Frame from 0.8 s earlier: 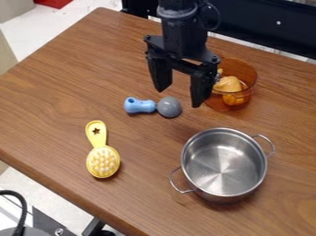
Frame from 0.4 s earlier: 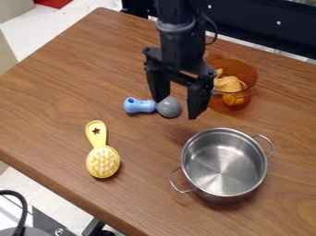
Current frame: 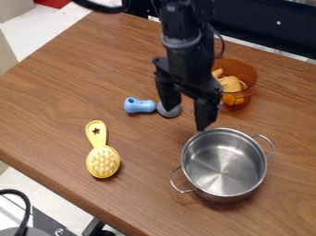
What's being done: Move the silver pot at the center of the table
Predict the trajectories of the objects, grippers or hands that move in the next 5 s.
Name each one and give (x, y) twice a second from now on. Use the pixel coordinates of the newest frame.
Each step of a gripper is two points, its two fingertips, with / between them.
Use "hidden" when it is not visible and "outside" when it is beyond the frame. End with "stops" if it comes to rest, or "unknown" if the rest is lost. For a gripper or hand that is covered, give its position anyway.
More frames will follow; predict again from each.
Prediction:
silver pot: (224, 165) (224, 165) (225, 166) (228, 170) (228, 177) (189, 161) (174, 149) (165, 143) stops
black robot gripper: (169, 111)/(201, 131) (183, 126)/(214, 148) (191, 142)/(215, 161) (190, 158)/(200, 167) (185, 165)/(193, 171) (147, 152)/(156, 160) (134, 144)/(142, 151) (126, 141)/(134, 149) (120, 139)/(136, 149) (111, 133)/(144, 143) (113, 114)/(152, 123)

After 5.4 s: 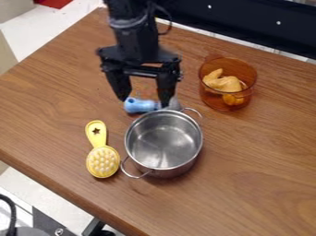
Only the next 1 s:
black robot gripper: (123, 101)/(164, 107) (124, 84)/(163, 87) (151, 60)/(188, 60)

